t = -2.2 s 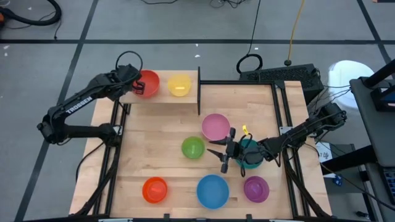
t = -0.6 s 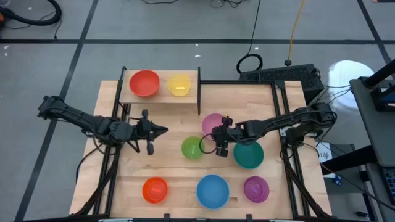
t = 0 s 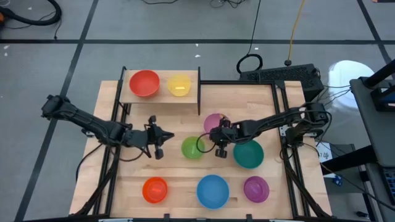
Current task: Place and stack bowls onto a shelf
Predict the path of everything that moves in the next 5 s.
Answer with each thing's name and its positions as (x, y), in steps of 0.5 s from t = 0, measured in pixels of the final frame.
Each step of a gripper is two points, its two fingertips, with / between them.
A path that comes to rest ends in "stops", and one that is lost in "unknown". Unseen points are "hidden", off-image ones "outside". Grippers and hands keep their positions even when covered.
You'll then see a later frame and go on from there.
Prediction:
pink bowl: (217, 127) (207, 134) (198, 143) (195, 157) (193, 158) (191, 151) (184, 141) (171, 114) (156, 88) (140, 70) (139, 73)
robot's left gripper: (174, 134)/(175, 135) (178, 135)/(179, 141) (183, 144)/(180, 156) (187, 155)/(182, 164) (186, 164)/(182, 169) (184, 165)/(183, 165) (179, 158)/(178, 159) (171, 132)/(171, 132) (163, 103)/(163, 104) (151, 83)/(152, 84) (152, 83)/(152, 84)
robot's right gripper: (213, 140)/(213, 140) (204, 141)/(204, 141) (200, 159)/(200, 159) (201, 173)/(201, 173) (201, 173)/(201, 173) (190, 164)/(188, 157) (193, 156)/(191, 145) (198, 162)/(197, 153) (205, 170)/(204, 161) (208, 175)/(206, 166) (207, 174)/(206, 165)

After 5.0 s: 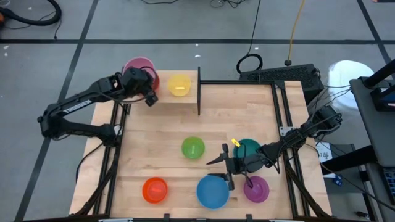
pink bowl: (139, 73) (141, 76) (141, 79) stops
robot's left gripper: (152, 83)/(152, 84) (154, 85)/(154, 85) (151, 81)/(156, 86) (148, 79)/(152, 83) (150, 81)/(152, 84) (149, 80)/(152, 82) (150, 80)/(153, 82) (157, 94)/(159, 97) (170, 134)/(170, 137) (167, 145)/(167, 148) (165, 144)/(165, 147)
robot's right gripper: (207, 174)/(206, 165) (207, 174)/(206, 165) (207, 174)/(206, 165) (206, 171)/(206, 162) (206, 170)/(205, 161) (206, 170)/(205, 161) (206, 170)/(205, 161) (206, 169)/(206, 160) (212, 164)/(213, 155) (195, 164)/(196, 156) (194, 163)/(194, 156)

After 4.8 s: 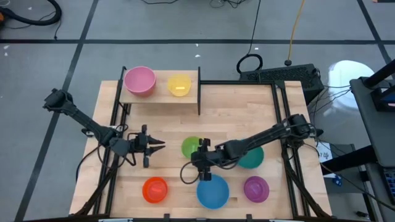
light green bowl: (193, 147) (193, 147) (197, 144) (191, 110) (185, 84) (179, 72) (178, 75) (178, 79) (181, 82) stops
robot's right gripper: (194, 164)/(194, 157) (195, 158)/(195, 153) (197, 155)/(197, 155) (188, 135)/(188, 135) (183, 92)/(183, 92) (176, 81)/(176, 81) (176, 83)/(176, 83) (176, 88)/(176, 88) (178, 92)/(178, 90) (176, 92)/(177, 89) (176, 121)/(176, 117)

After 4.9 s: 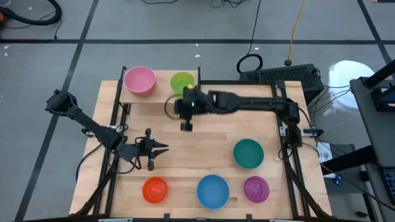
teal bowl: (248, 154) (248, 154) (248, 154) (248, 154) (245, 152) (236, 150) (212, 155) (195, 163) (190, 169) (188, 167) (187, 160)
robot's left gripper: (168, 147)/(169, 150) (168, 150)/(168, 153) (168, 151)/(168, 154) (168, 149)/(168, 152) (167, 149)/(167, 152) (166, 148)/(166, 151) (172, 146)/(172, 155) (181, 153)/(176, 164) (181, 164)/(174, 171) (179, 168)/(176, 171) (177, 170)/(176, 170)
robot's right gripper: (174, 111)/(174, 108) (196, 143)/(196, 140) (220, 160)/(222, 156) (242, 171)/(244, 166) (246, 169)/(247, 165) (235, 165)/(235, 165) (213, 168)/(213, 168) (205, 176)/(205, 176) (200, 178)/(200, 178) (200, 175)/(200, 175) (192, 167)/(188, 162)

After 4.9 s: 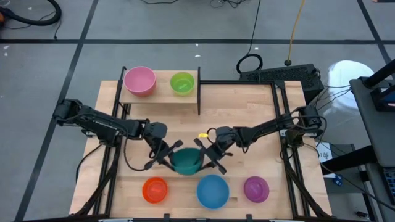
teal bowl: (187, 161) (188, 155) (182, 139) (164, 108) (146, 86) (131, 68) (133, 70) (135, 72) (138, 75) (140, 77) (141, 78)
robot's left gripper: (177, 170)/(176, 170) (179, 167)/(179, 167) (177, 154)/(177, 154) (167, 126)/(167, 126) (151, 94)/(151, 95) (140, 80)/(141, 81) (143, 81)/(144, 83) (145, 83)/(146, 84) (146, 80)/(149, 85) (151, 81)/(153, 85) (152, 81)/(155, 85)
robot's right gripper: (194, 169)/(191, 165) (187, 155)/(184, 146) (197, 148)/(196, 138) (206, 158)/(205, 148) (209, 160)/(209, 150) stops

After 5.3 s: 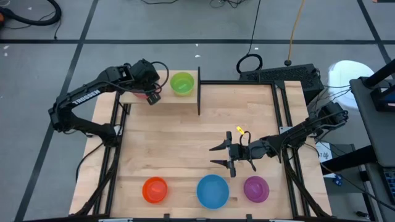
robot's left gripper: (153, 82)/(155, 86) (150, 78)/(153, 83) (156, 82)/(156, 83) (154, 77)/(155, 78) (154, 77)/(155, 78) (151, 91)/(152, 92) (156, 123)/(156, 125) (165, 149)/(165, 151) (171, 157)/(171, 158) stops
robot's right gripper: (209, 160)/(209, 150) (209, 160)/(209, 150) (209, 160)/(209, 150) (209, 160)/(209, 150) (209, 160)/(209, 150) (209, 159)/(209, 149) (211, 168)/(212, 158) (225, 191)/(227, 181) (240, 214)/(244, 207) (246, 202)/(251, 196) (247, 200)/(249, 196)

